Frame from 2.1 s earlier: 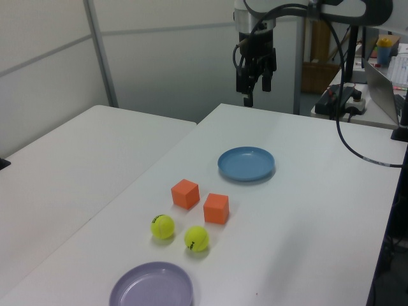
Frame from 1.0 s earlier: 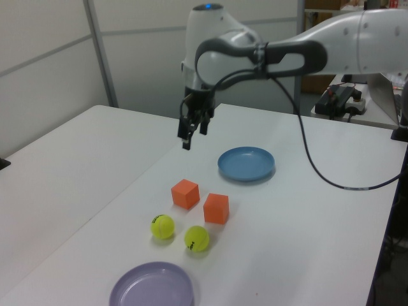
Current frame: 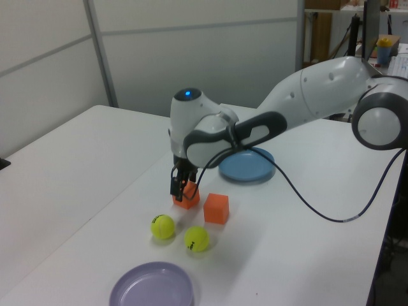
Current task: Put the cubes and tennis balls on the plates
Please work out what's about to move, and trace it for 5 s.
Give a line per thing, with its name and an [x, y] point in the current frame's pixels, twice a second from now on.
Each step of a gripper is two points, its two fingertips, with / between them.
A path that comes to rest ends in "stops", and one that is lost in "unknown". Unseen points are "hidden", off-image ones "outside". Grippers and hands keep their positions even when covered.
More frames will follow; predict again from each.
orange cube: [186, 194] [183, 196] [182, 196] [183, 195] [184, 194] [184, 194] [185, 193] [185, 190] [186, 189] [186, 189] [182, 184]
gripper: [198, 179]/[185, 196] [196, 184]/[184, 202] [195, 170]/[183, 189] [195, 171]/[183, 190] [192, 167]/[180, 187] [195, 181]/[184, 201] [192, 187]/[186, 198] [192, 176]/[182, 193] [197, 169]/[186, 189] [203, 175]/[192, 195] [200, 177]/[192, 191]

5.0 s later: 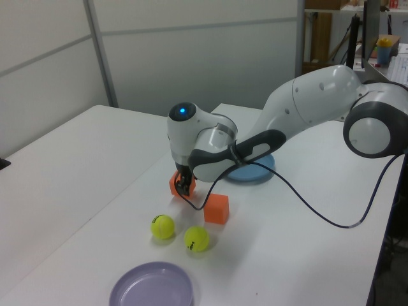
orange cube: [182, 184] [217, 149] [240, 156] [244, 157] stops
orange cube: [216, 208] [216, 208] [216, 208] [216, 208] [216, 208] [219, 197] [225, 176] [244, 163] [255, 164] [255, 164] hidden
gripper: [200, 177]/[192, 191] [231, 143]/[223, 156] [252, 134]/[240, 151] [234, 148]/[222, 168] [228, 181]/[221, 206] [232, 193]/[226, 217] [231, 177]/[225, 193] [267, 142]/[258, 157] [236, 146]/[224, 166] [190, 177]/[179, 200] [169, 204]/[162, 229]

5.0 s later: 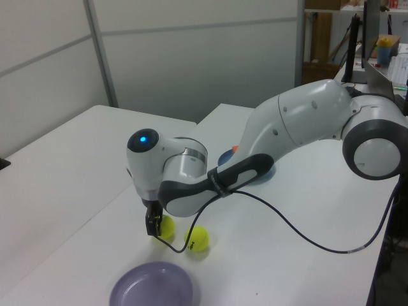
yellow tennis ball: [163, 227] [161, 226] [150, 240] [154, 273] [149, 286] [149, 285] [150, 285] [150, 285] [142, 290] [140, 296] [139, 302]
yellow tennis ball: [197, 238] [197, 238] [197, 238] [197, 238] [197, 238] [197, 238] [197, 237] [172, 250] [177, 279] [180, 291] [180, 291]
gripper: [169, 204]/[162, 229] [167, 212]/[162, 230] [156, 225]/[150, 246] [160, 236]/[148, 267] [193, 205]/[184, 234] [203, 214]/[196, 243] [209, 222]/[204, 247] [183, 229]/[178, 250] [176, 243]/[169, 276] [166, 215]/[155, 247] [193, 150]/[175, 172]

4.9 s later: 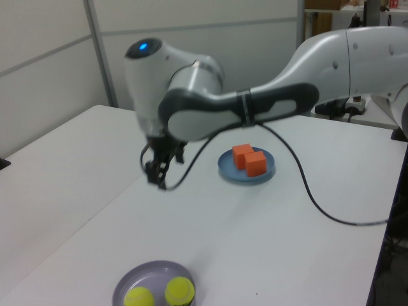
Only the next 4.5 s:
gripper: [185, 159]/[168, 183] [210, 133]/[193, 152] [215, 131]/[198, 149] [215, 130]/[198, 148] [222, 120]/[205, 137] [235, 105]/[217, 120] [242, 99]/[223, 115] [248, 88]/[229, 103] [252, 88]/[232, 103] unknown

